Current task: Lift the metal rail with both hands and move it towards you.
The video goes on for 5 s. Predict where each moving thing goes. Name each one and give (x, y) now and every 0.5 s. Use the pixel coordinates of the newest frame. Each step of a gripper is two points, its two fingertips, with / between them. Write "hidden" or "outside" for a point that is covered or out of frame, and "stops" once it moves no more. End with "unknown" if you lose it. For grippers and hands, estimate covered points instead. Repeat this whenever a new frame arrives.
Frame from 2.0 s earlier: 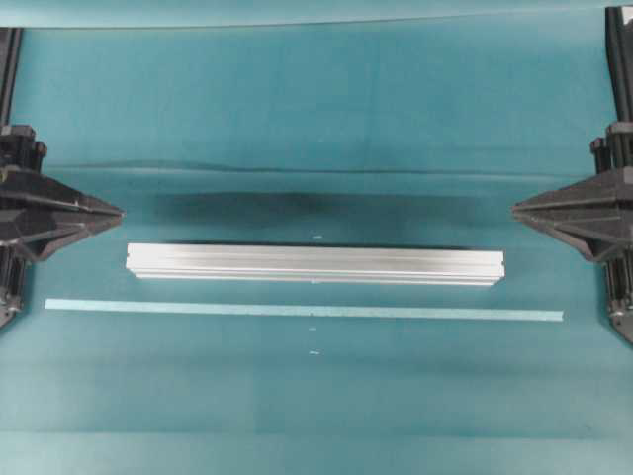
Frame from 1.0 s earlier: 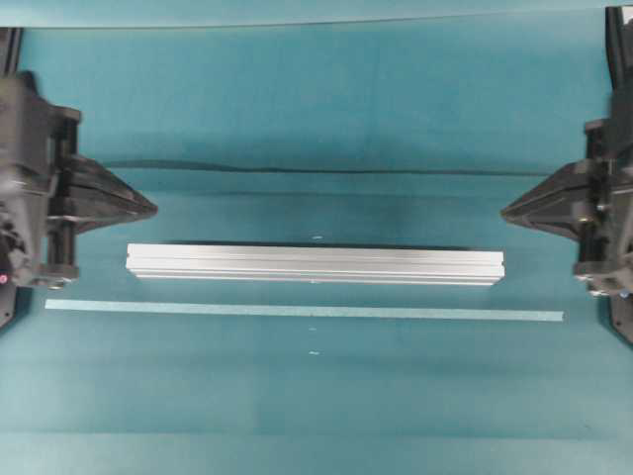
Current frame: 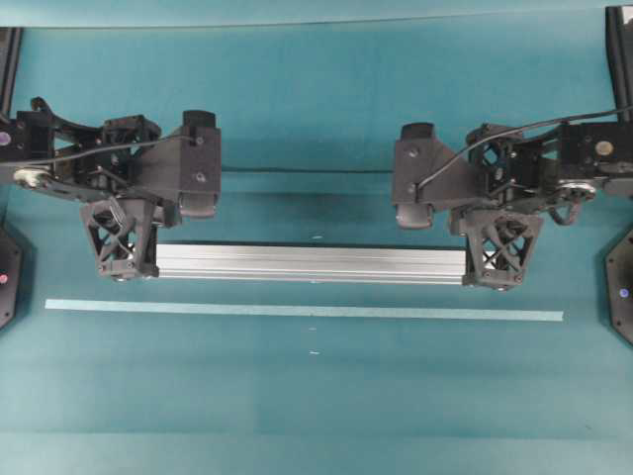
silver metal rail: (315, 264) (315, 264) (315, 264) (315, 264) (315, 264) (315, 264) (315, 264) (315, 265) (315, 265) (316, 263) (318, 251)
robot's left gripper: (199, 225)/(199, 225) (200, 222)/(199, 227) (195, 198)/(191, 268) (201, 209)/(197, 277) (210, 223)/(206, 288) (214, 230)/(210, 293) (215, 236)/(210, 297) (213, 236)/(208, 297) (214, 260)/(211, 280) (215, 260)/(213, 280) (212, 250)/(210, 270)
robot's right gripper: (446, 235)/(446, 235) (444, 242)/(444, 230) (432, 268)/(433, 202) (427, 277)/(430, 213) (421, 289)/(424, 228) (428, 299)/(431, 239) (427, 304)/(429, 246) (425, 304)/(427, 246) (424, 288)/(425, 264) (424, 288)/(425, 264) (431, 275)/(433, 249)

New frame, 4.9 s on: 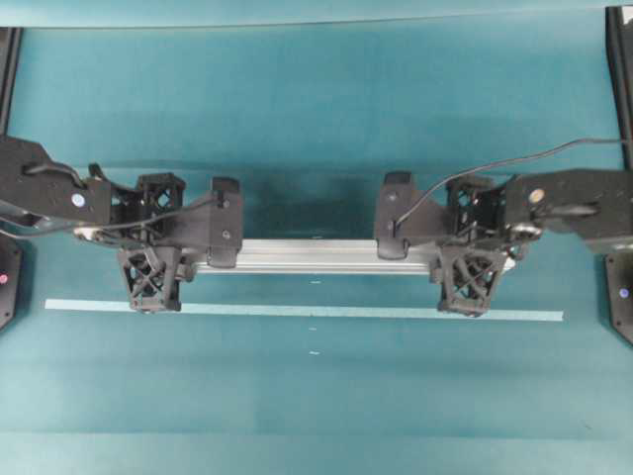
silver metal rail: (318, 256) (317, 231) (316, 202) (317, 187) (318, 187) (319, 208) (319, 241) (317, 262) (318, 272) (317, 280) (316, 287)
robot's left gripper: (214, 255)/(213, 275) (201, 227)/(199, 250) (176, 196)/(175, 222) (180, 180)/(179, 210) (182, 181)/(182, 211) (184, 201)/(183, 228) (199, 231)/(198, 255) (209, 253)/(208, 276) (216, 265)/(216, 286) (216, 271)/(216, 291) (219, 279)/(219, 299)
robot's right gripper: (428, 279)/(430, 255) (445, 257)/(447, 229) (459, 236)/(461, 204) (474, 226)/(476, 191) (475, 226)/(476, 191) (469, 242)/(470, 209) (446, 270)/(449, 241) (434, 290)/(437, 264) (429, 298)/(431, 273) (423, 305)/(425, 280) (421, 312)/(423, 287)

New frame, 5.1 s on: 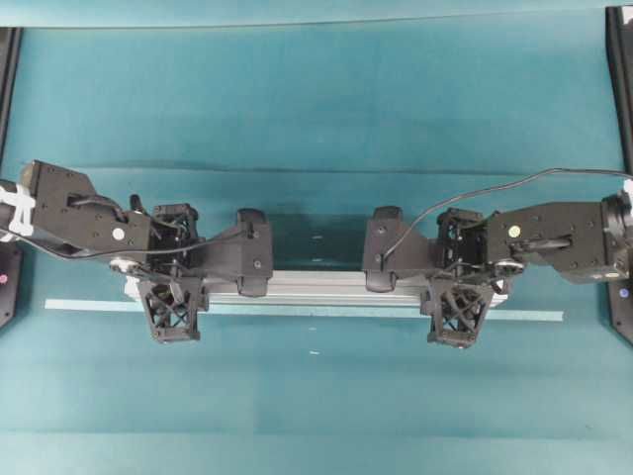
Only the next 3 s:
robot's left gripper: (220, 279)/(220, 299) (218, 280)/(218, 300) (220, 281)/(219, 301) (217, 264)/(216, 319) (214, 261)/(213, 323) (207, 253)/(202, 318) (198, 229)/(193, 302)
robot's right gripper: (422, 312)/(424, 288) (422, 312)/(424, 288) (421, 312)/(423, 288) (417, 336)/(426, 282) (417, 336)/(426, 281) (411, 327)/(420, 268) (410, 291)/(421, 228)

